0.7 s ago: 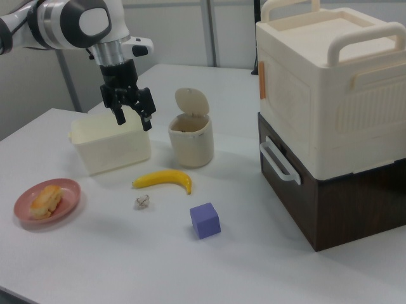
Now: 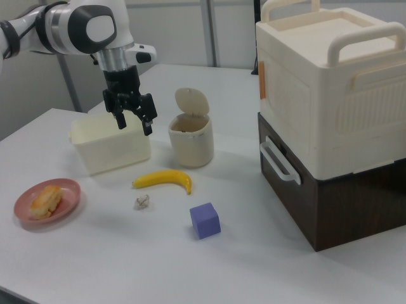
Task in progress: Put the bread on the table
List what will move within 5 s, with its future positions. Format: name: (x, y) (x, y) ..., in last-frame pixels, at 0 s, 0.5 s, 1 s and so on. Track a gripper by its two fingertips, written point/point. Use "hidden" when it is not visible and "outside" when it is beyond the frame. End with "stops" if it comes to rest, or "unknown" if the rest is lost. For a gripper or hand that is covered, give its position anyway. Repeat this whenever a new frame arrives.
golden bread roll: (46, 202) (46, 202) (46, 202) (46, 202) (46, 202) (46, 202) (54, 197) (79, 181) (105, 173) (126, 199) (114, 193)
black robot gripper: (122, 128)/(148, 134) (101, 129)/(128, 134) (80, 130)/(107, 133) (63, 149)/(89, 151) (45, 172)/(71, 172) (34, 189)/(59, 188) (44, 187)/(66, 187) (72, 171)/(91, 174) (100, 156)/(119, 161) (127, 147)/(154, 149) (129, 128)/(158, 131)

